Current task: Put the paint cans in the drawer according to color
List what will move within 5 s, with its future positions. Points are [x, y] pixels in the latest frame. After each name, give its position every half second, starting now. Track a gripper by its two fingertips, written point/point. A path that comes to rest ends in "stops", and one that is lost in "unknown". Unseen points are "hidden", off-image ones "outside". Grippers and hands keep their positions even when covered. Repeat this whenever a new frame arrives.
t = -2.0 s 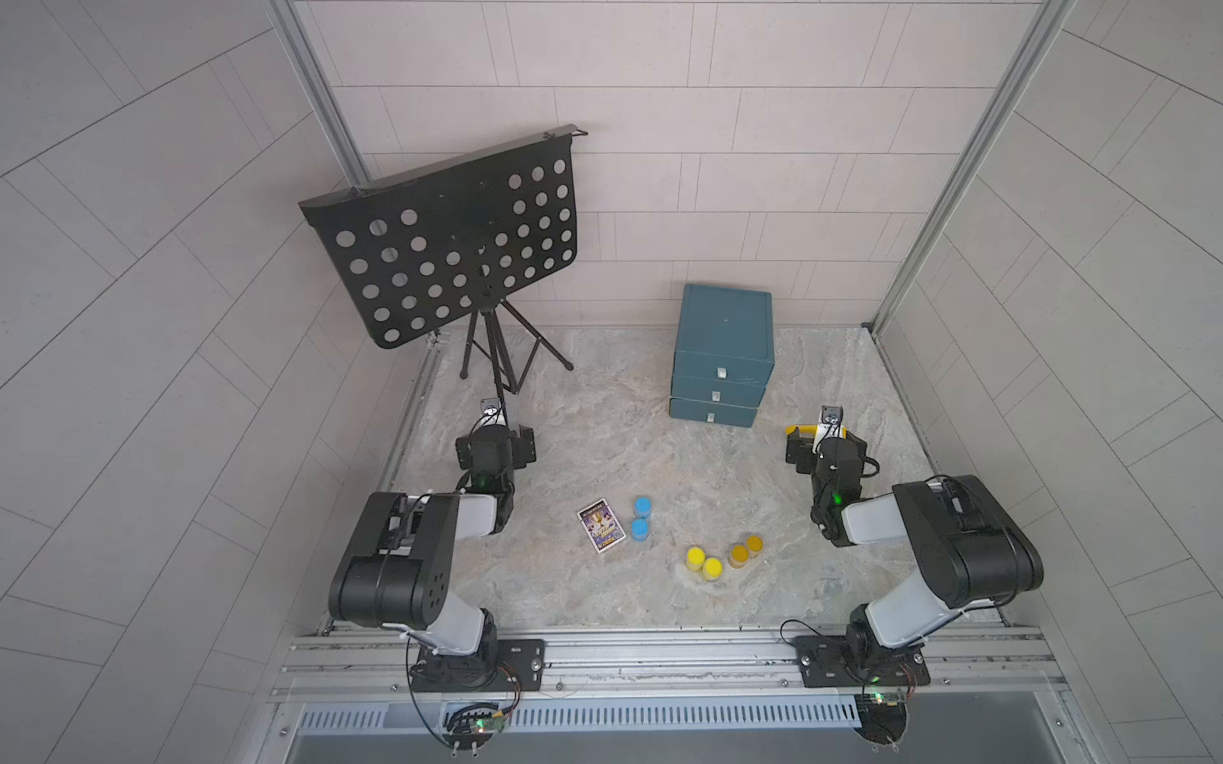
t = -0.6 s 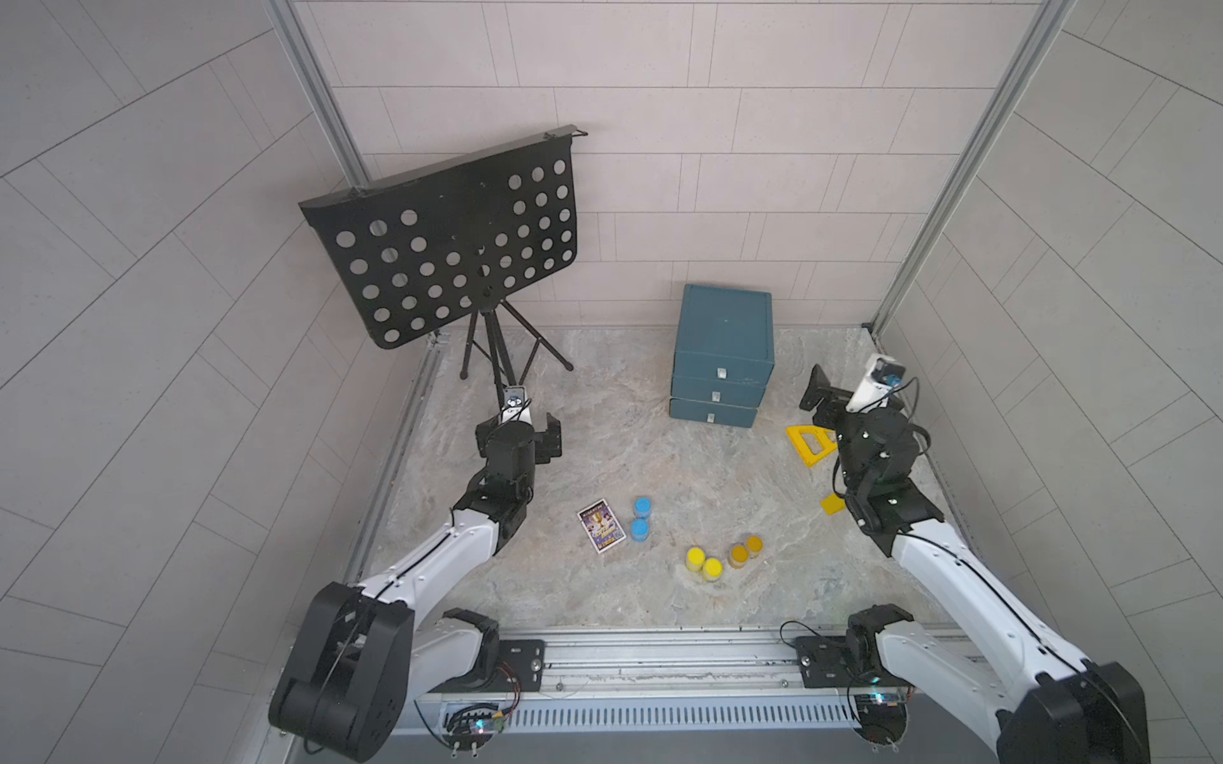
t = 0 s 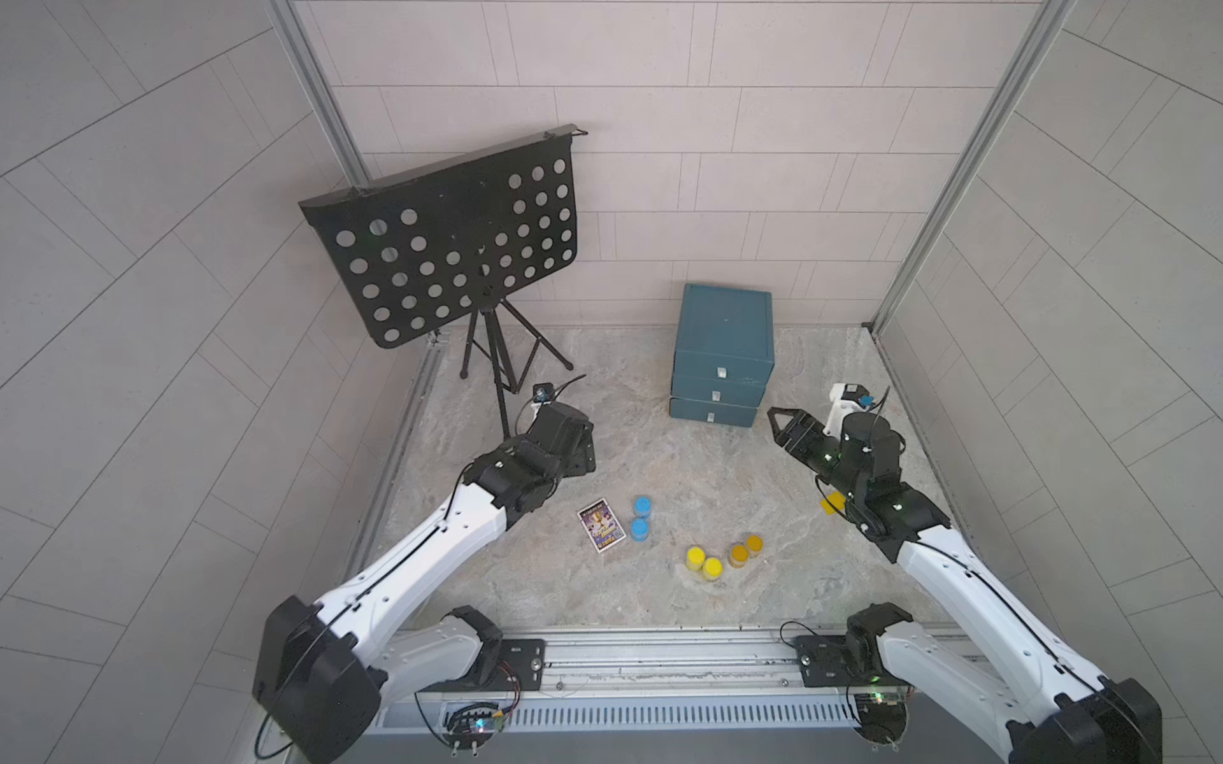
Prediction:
teal drawer with white tab: [722, 353] [722, 353] [722, 353] [722, 353] [724, 362] [729, 382] [732, 393] [736, 403] stops
left gripper: [541, 420]/[589, 428] [516, 439]/[566, 444] [491, 457]/[543, 459] [472, 470]/[527, 470] [485, 470]/[535, 472] [521, 472]/[560, 482] [538, 477]/[576, 495] [547, 479]/[586, 498] stops
right gripper: [768, 411]/[803, 413] [749, 396]/[775, 398] [729, 381]/[748, 382] [717, 371]/[727, 372] [718, 383]/[724, 383] [725, 408]/[730, 408] [731, 424]/[737, 424] [737, 434]/[743, 434] [733, 447]/[753, 443] [701, 489]/[730, 486] [632, 527]/[660, 514]

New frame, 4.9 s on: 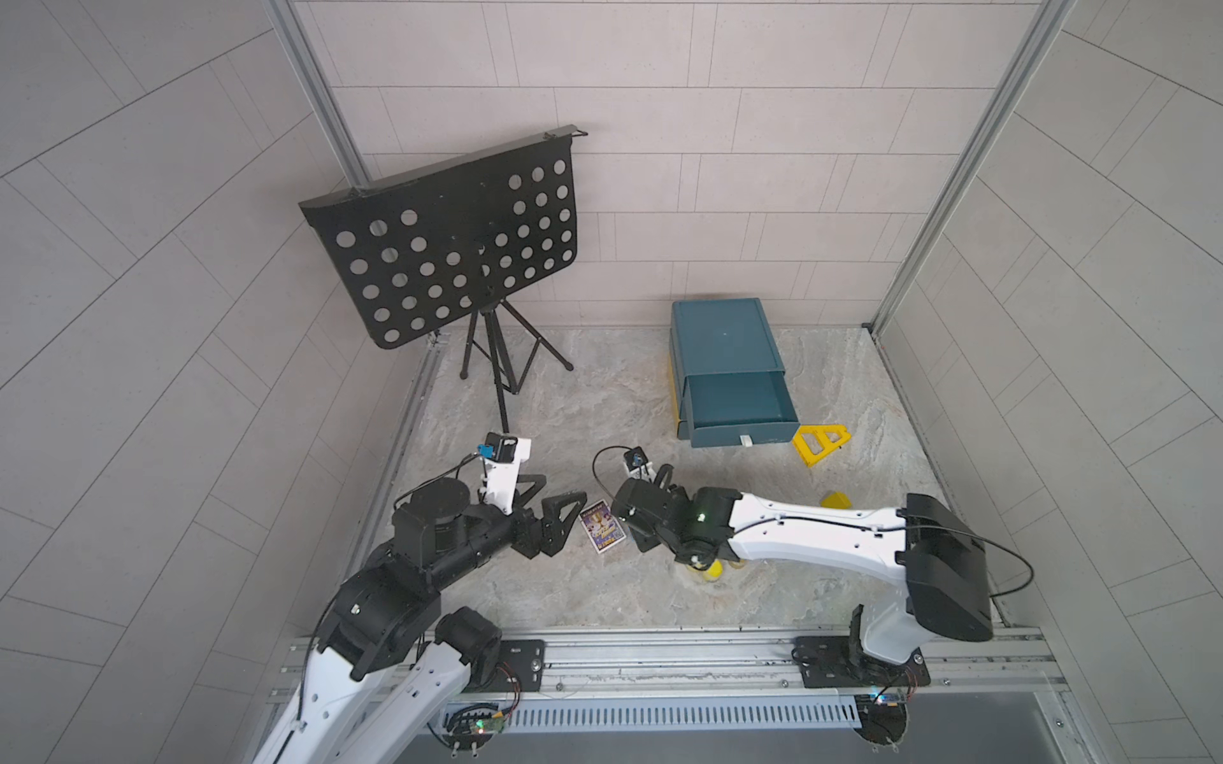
right gripper: [633, 529]/[661, 516] [630, 517]/[657, 506] [631, 512]/[653, 504] [633, 507]/[652, 499] [683, 453]/[703, 447] [748, 400]/[769, 396] [749, 407]/[770, 403] [745, 407]/[774, 401] [681, 450]/[708, 440] [633, 492]/[658, 479] [628, 528]/[653, 514]

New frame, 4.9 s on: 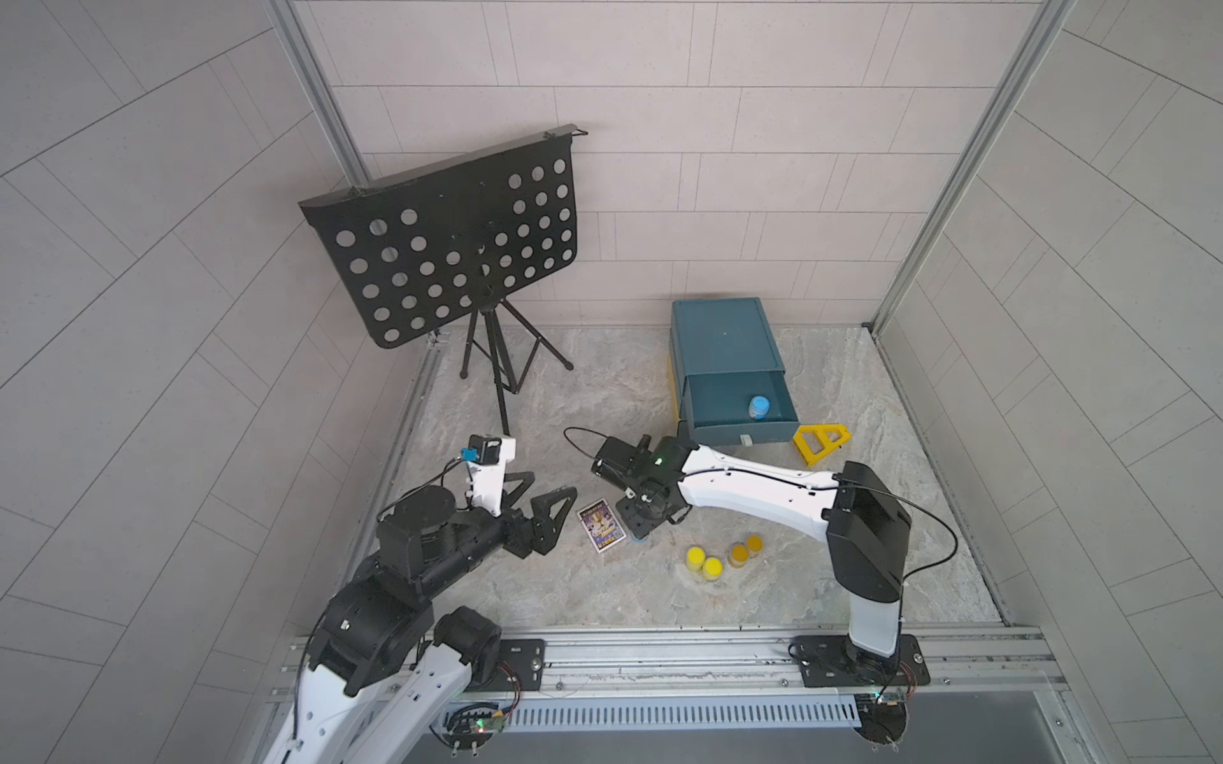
teal drawer with white tab: [738, 407] [738, 407] [738, 407] [738, 407] [738, 407] [738, 407] [738, 407] [738, 407] [738, 407] [735, 396] [728, 370]
right gripper: [629, 525]/[654, 512] [627, 535]/[652, 521] [630, 533]/[649, 523] [671, 445]/[692, 437] [719, 411]/[740, 405] [717, 412]/[738, 407] [727, 399]/[753, 393] [751, 428]/[775, 423] [753, 452]/[770, 449] [731, 426]/[746, 424] [723, 393]/[736, 391]

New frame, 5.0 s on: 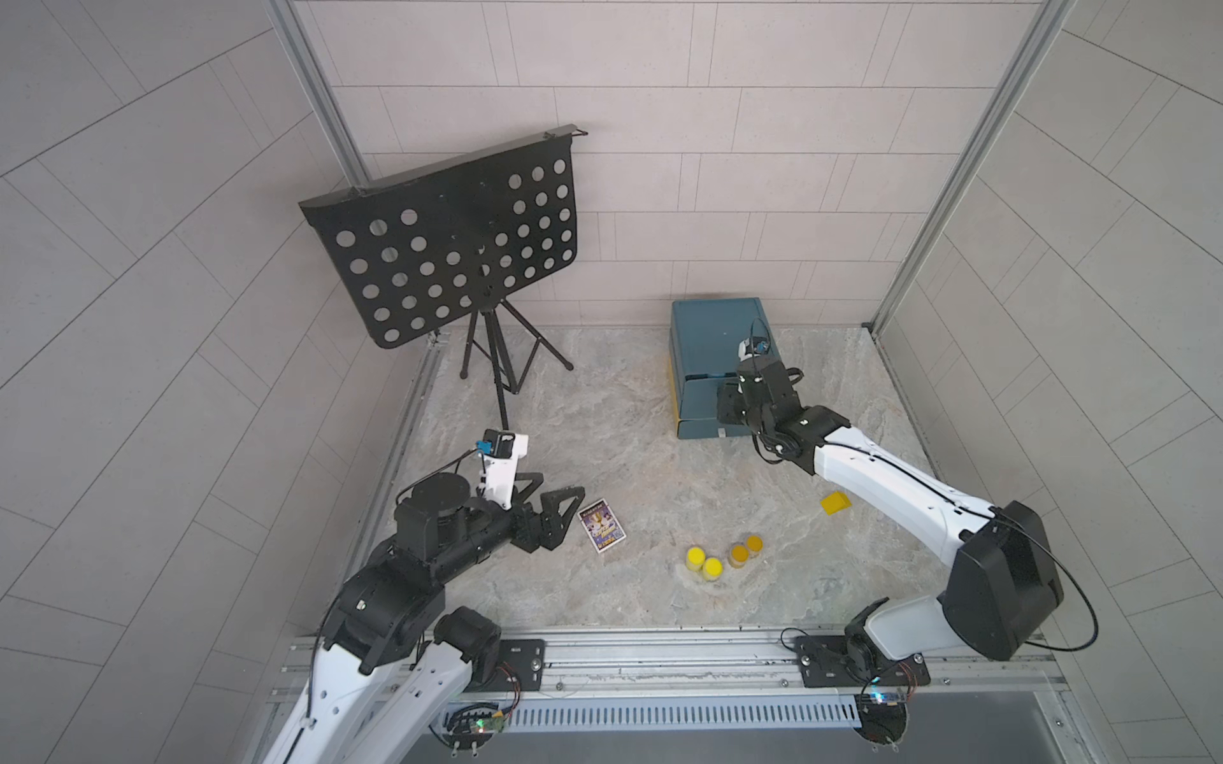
teal drawer with white tab: [722, 388] [722, 388] [722, 388] [722, 388] [723, 387] [724, 385] [729, 388] [737, 400] [747, 420] stops
right gripper: [722, 392]/[736, 390] [720, 389]/[733, 387] [724, 399]/[740, 395] [731, 418]/[751, 411] [721, 407]/[736, 405] [722, 407]/[730, 405] [731, 411]/[737, 409] [745, 423]/[751, 421] [755, 447]/[761, 445] [755, 455]/[766, 451] [740, 476]/[760, 472]

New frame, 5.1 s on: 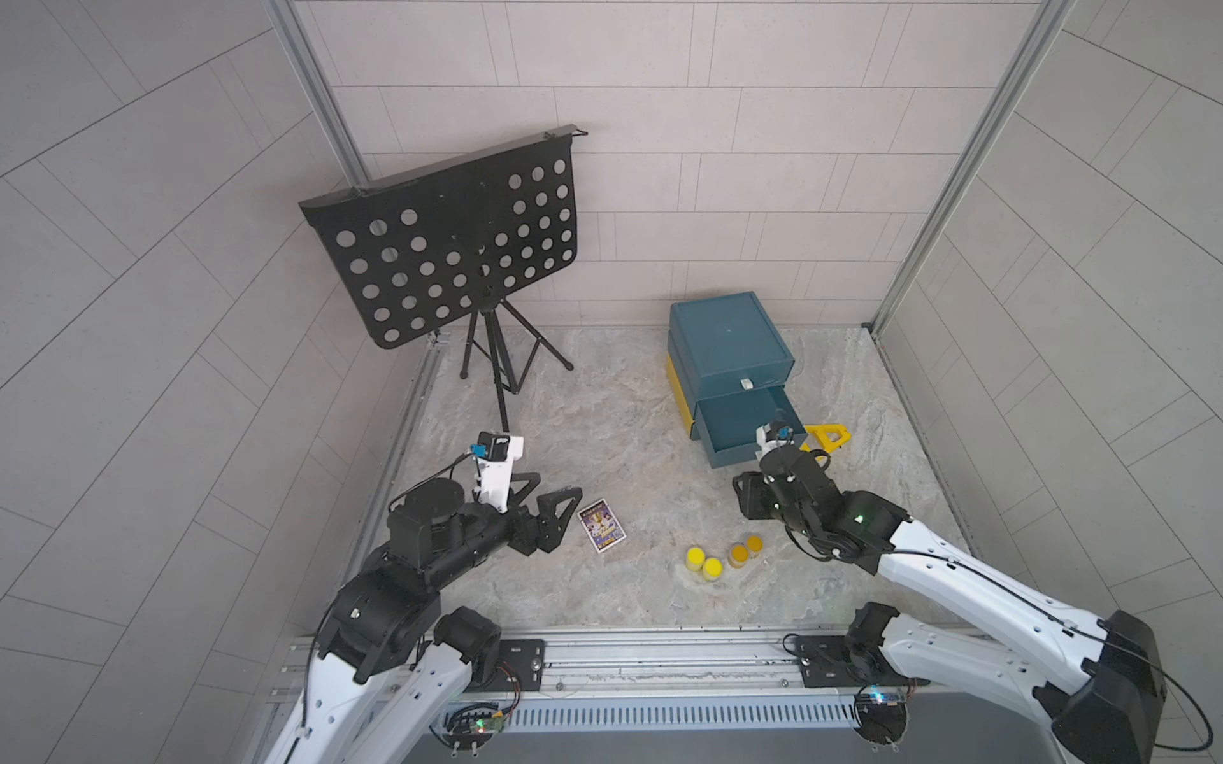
yellow paint can: [696, 558] [696, 558] hidden hidden hidden hidden hidden hidden [768, 426] stops
right gripper: [736, 481]/[759, 478] [694, 554]/[719, 541] [684, 563]/[707, 550] [686, 560]/[704, 550] [718, 482]/[737, 473] [759, 426]/[778, 420] [760, 426]/[779, 420] [759, 423]/[783, 418] [752, 449]/[779, 441] [724, 546]/[749, 533] [705, 569]/[730, 556]

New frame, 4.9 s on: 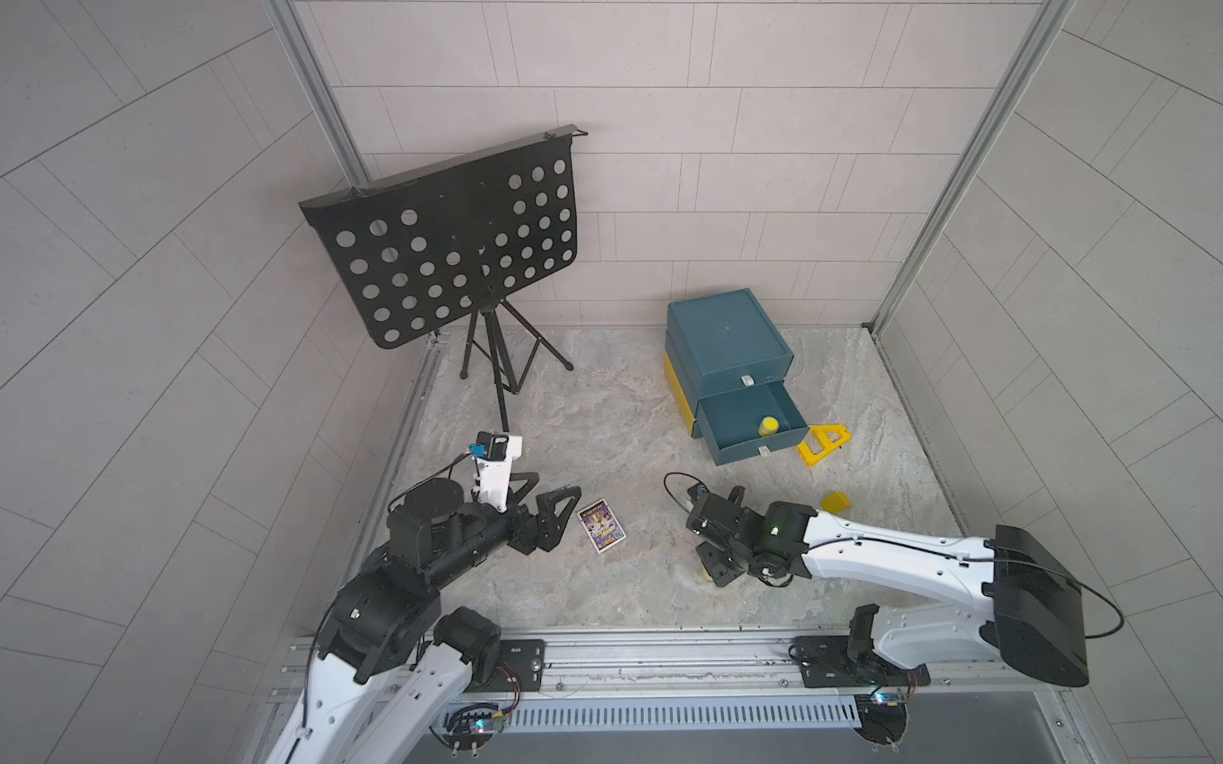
teal drawer with white tab: [751, 422] [751, 422] [751, 422] [751, 422] [751, 422] [751, 422] [748, 421] [747, 420] [747, 420] [743, 414] [735, 396]
yellow paint can: [713, 569] hidden hidden hidden hidden hidden hidden [736, 434] [736, 434] [733, 428] hidden
right gripper: [707, 567]/[732, 554] [701, 575]/[724, 562] [703, 573]/[722, 563] [730, 475]/[750, 468] [734, 430]/[753, 424] [730, 431]/[749, 425] [726, 432]/[750, 425] [747, 421]/[772, 416] [761, 443]/[779, 440] [751, 445]/[765, 443] [739, 421]/[752, 419]

